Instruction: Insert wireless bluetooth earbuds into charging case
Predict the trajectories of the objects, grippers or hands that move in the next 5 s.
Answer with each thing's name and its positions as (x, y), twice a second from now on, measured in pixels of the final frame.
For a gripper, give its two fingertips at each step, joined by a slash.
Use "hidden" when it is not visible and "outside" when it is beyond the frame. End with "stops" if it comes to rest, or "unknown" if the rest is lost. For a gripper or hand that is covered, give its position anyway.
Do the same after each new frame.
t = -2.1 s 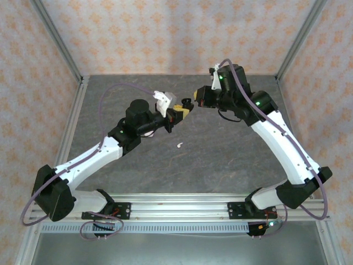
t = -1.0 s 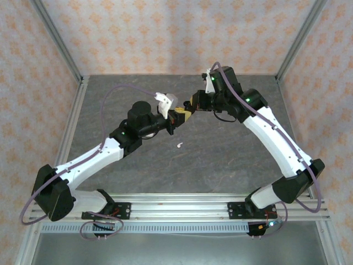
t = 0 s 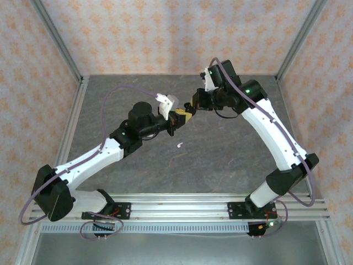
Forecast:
black round charging case: (190, 109) (190, 109) (189, 109) (190, 105) (190, 102) (191, 99) (193, 98) (195, 96) (195, 96) (192, 97) (191, 101)
black earbud: (191, 109) (191, 109) (190, 109) (191, 106) (191, 103) (193, 100) (194, 99) (196, 97) (196, 97) (194, 98) (192, 102)
robot's left gripper: (189, 114)/(190, 114) (189, 114)/(190, 114) (188, 114)/(189, 115) (188, 113)/(188, 114) (189, 108)/(189, 109) (192, 103)/(192, 104) (193, 101)/(193, 101) (195, 99)/(198, 101) (195, 99)/(199, 101) (196, 101)/(198, 102) (191, 107)/(192, 109)
robot's right gripper: (191, 105)/(192, 104) (190, 107)/(192, 107) (188, 107)/(194, 107) (195, 96)/(203, 99) (188, 94)/(195, 100) (185, 92)/(190, 99) (188, 90)/(191, 94) (193, 89)/(195, 92) (191, 91)/(194, 93) (190, 91)/(196, 94) (196, 86)/(199, 89)

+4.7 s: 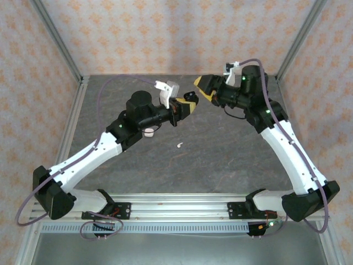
black round charging case: (191, 98) (190, 103) (194, 108) (195, 109) (169, 107) (180, 117) (200, 132) (195, 151) stops
robot's left gripper: (193, 103)/(194, 104) (191, 108)/(192, 110) (194, 111)/(195, 113) (195, 112)/(196, 114) (169, 111)/(171, 112) (178, 120)/(180, 120) (208, 135)/(210, 136) (200, 155)/(202, 155) (189, 144)/(197, 148) (151, 122)/(161, 120) (147, 117)/(158, 117)
robot's right gripper: (193, 86)/(199, 90) (193, 91)/(195, 93) (193, 101)/(195, 103) (195, 105)/(198, 106) (207, 104)/(213, 107) (212, 113)/(219, 117) (222, 126)/(231, 130) (222, 130)/(230, 134) (217, 122)/(225, 126) (210, 124)/(219, 127) (197, 132)/(206, 134)

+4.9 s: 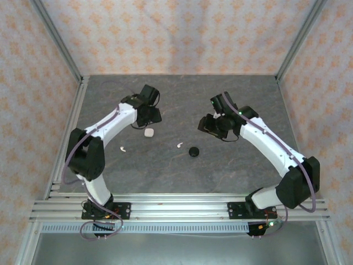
white charging case: (149, 132) (149, 132) (149, 132) (149, 132) hidden (163, 138) (181, 134) (188, 129) (189, 128) (190, 123) (188, 111)
robot's left gripper: (147, 121)/(157, 119) (147, 120)/(154, 128) (143, 126)/(145, 136) (148, 129)/(148, 138) (151, 131)/(152, 138) (163, 135)/(165, 141) (182, 131)/(184, 137) (187, 129)/(188, 134) (188, 126)/(190, 132) (186, 121)/(190, 130) (173, 101)/(176, 109)
robot's right gripper: (199, 131)/(207, 132) (197, 138)/(206, 139) (199, 140)/(208, 141) (202, 136)/(211, 139) (202, 133)/(210, 136) (208, 137)/(214, 143) (197, 131)/(203, 137) (185, 127)/(190, 132) (184, 127)/(187, 130) (187, 124)/(188, 125) (187, 105)/(188, 105)

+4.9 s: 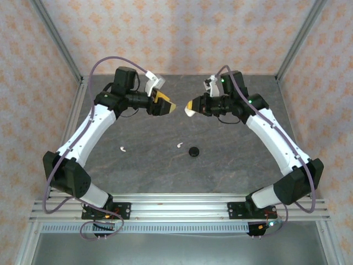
white charging case: (190, 112) (181, 109) (178, 108) (180, 109) (180, 107) (179, 105) (179, 103) (178, 103) (178, 104) (177, 102) (175, 102)
robot's left gripper: (171, 100)/(176, 107) (175, 106)/(176, 113) (179, 108)/(179, 114) (184, 112)/(185, 116) (184, 112)/(185, 115) (183, 108)/(184, 110) (182, 107)/(184, 109) (182, 108)/(183, 110) (180, 105)/(185, 110) (172, 99)/(177, 104) (177, 107)/(179, 109)
robot's right gripper: (188, 109)/(190, 109) (177, 106)/(178, 105) (174, 107)/(175, 107) (178, 110)/(179, 110) (178, 110)/(180, 110) (179, 105)/(182, 106) (181, 107)/(184, 108) (180, 105)/(181, 105) (179, 106)/(180, 106) (179, 103)/(180, 103) (177, 100)/(178, 100)

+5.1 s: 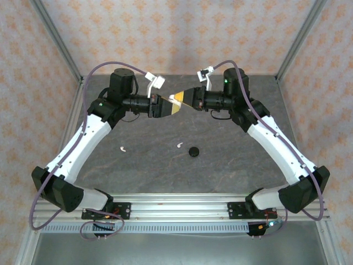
white charging case: (175, 102) (175, 102) (175, 103) (175, 103) (173, 104) (168, 105) (160, 106) (143, 107) (134, 110) (130, 114) (127, 118)
robot's left gripper: (177, 107)/(179, 109) (174, 107)/(176, 109) (174, 107)/(176, 109) (174, 107)/(175, 108) (171, 110)/(172, 110) (167, 112)/(167, 112) (160, 109)/(160, 109) (142, 111)/(143, 111) (128, 118)/(128, 118) (126, 124)/(126, 125) (126, 125)/(127, 125)
robot's right gripper: (177, 101)/(178, 101) (177, 101)/(178, 101) (177, 102)/(178, 102) (177, 101)/(178, 101) (174, 102)/(175, 102) (172, 102)/(175, 103) (174, 104)/(177, 106) (152, 128)/(156, 128) (120, 148)/(124, 146) (119, 151)/(124, 148) (121, 151)/(124, 149)

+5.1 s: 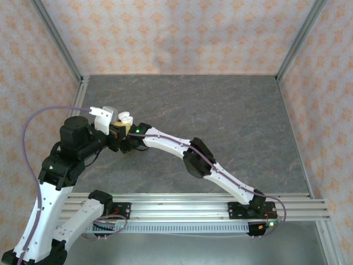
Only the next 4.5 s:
white charging case: (126, 119) (129, 116) (132, 114) (136, 118) (138, 120) (138, 120) (137, 121) (137, 123) (138, 123) (141, 118)
robot's left gripper: (126, 125)/(127, 125) (129, 122)/(129, 122) (132, 120)/(132, 120) (136, 124)/(136, 124) (138, 125)/(138, 126) (138, 126)/(138, 126) (137, 128)/(137, 128) (137, 129)/(137, 129) (138, 130)/(138, 130) (141, 124)/(142, 125)
robot's right gripper: (121, 150)/(124, 149) (138, 145)/(139, 144) (159, 145)/(164, 144) (162, 143)/(169, 142) (161, 142)/(168, 141) (162, 145)/(168, 145) (162, 146)/(167, 146) (162, 145)/(165, 145) (163, 145)/(165, 144) (165, 120)/(166, 119)

